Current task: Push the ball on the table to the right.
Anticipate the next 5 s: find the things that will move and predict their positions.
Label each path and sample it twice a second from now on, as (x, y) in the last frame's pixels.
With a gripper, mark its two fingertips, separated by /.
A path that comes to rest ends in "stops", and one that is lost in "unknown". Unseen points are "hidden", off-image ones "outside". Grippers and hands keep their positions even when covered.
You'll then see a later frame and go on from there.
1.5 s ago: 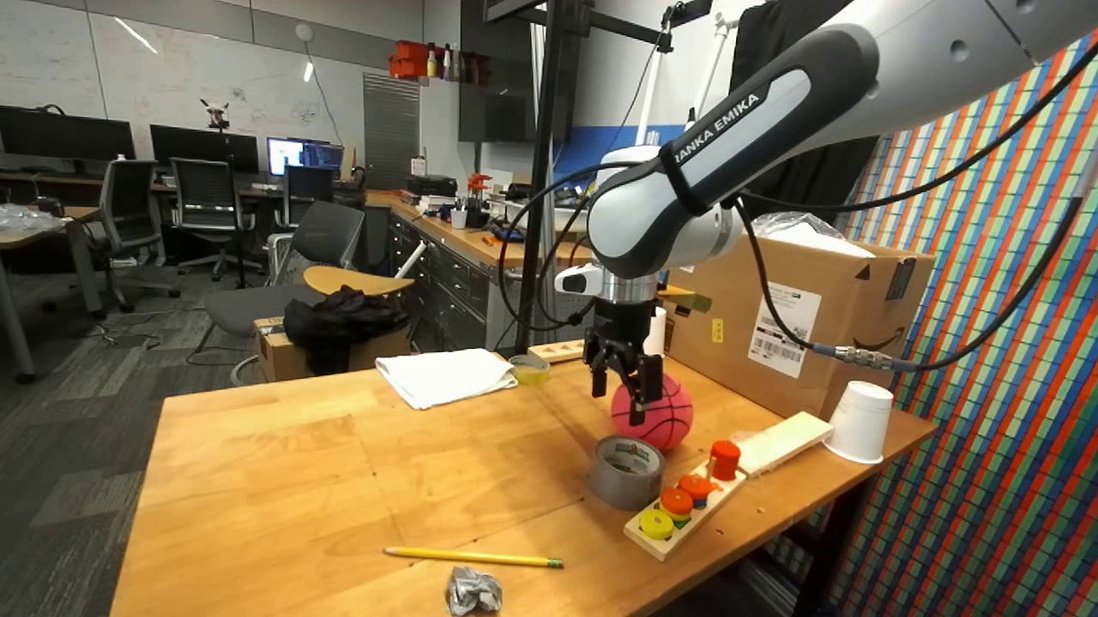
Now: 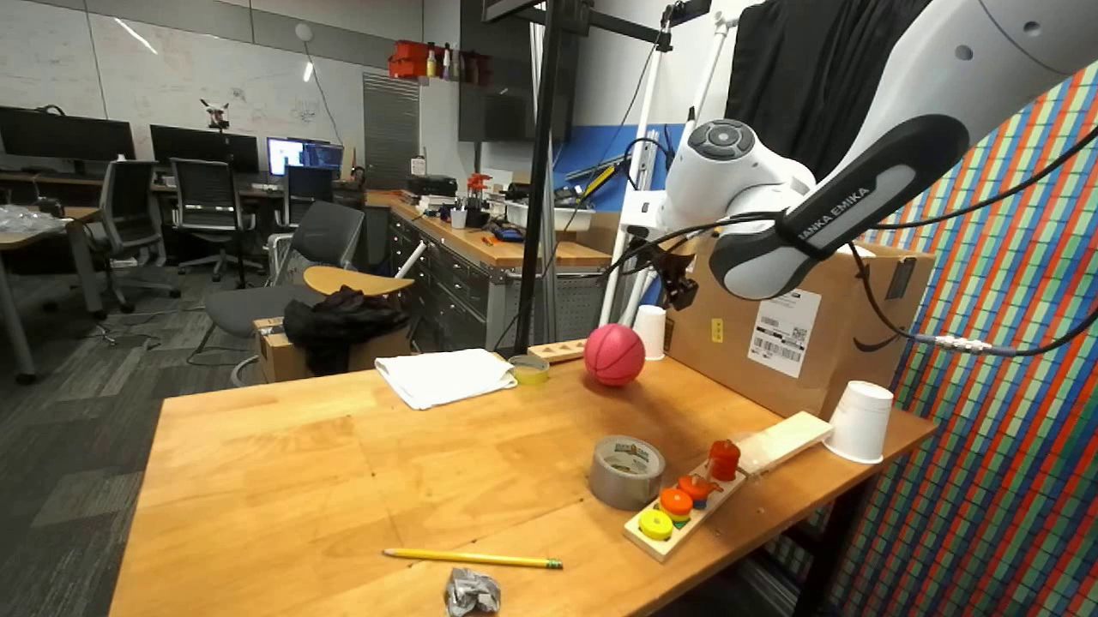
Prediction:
small pink basketball: (614, 355) (605, 352) (609, 358) (620, 368) (625, 372) (615, 359) (635, 352) (636, 356) (624, 374) (610, 387) (607, 379)
gripper: (639, 269)/(665, 306) (576, 325)/(600, 368) (527, 373)/(557, 415) (556, 333)/(581, 371) (578, 354)/(601, 386) (616, 337)/(640, 367) (662, 284)/(679, 316) (636, 288)/(655, 323) (612, 314)/(631, 348) (588, 342)/(608, 373) (547, 350)/(568, 381)

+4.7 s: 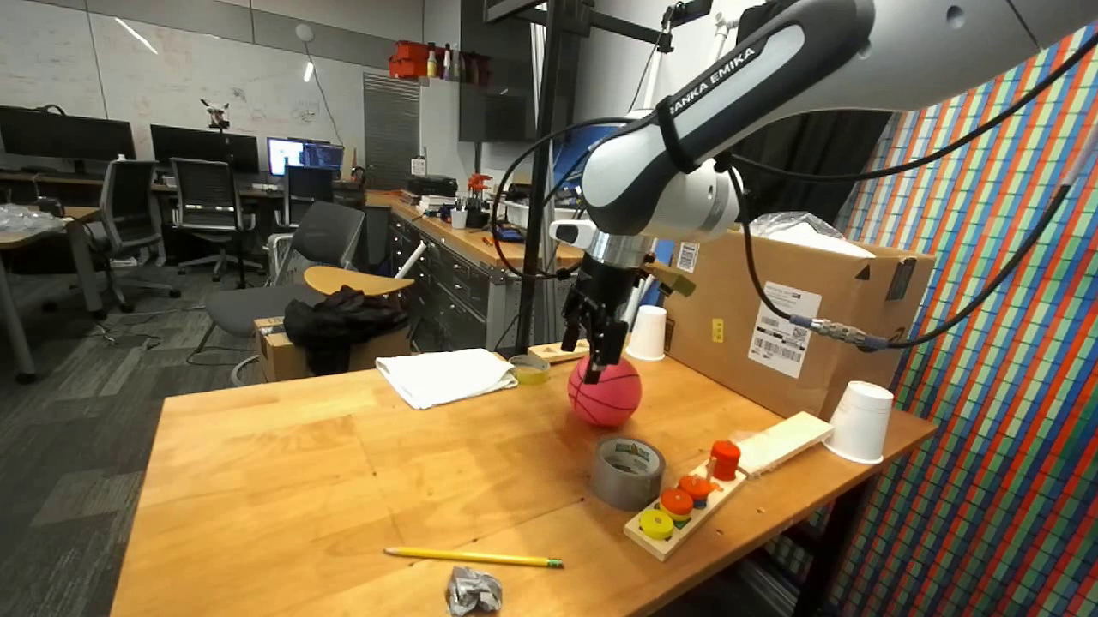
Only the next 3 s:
small pink basketball: (604, 389) (609, 371) (616, 357) (620, 355) (633, 363) (683, 357) (686, 360)
gripper: (569, 352)/(591, 382) (542, 347)/(562, 378) (534, 350)/(552, 379) (543, 349)/(560, 376) (588, 349)/(604, 374) (663, 289)/(684, 318) (703, 263)/(725, 299)

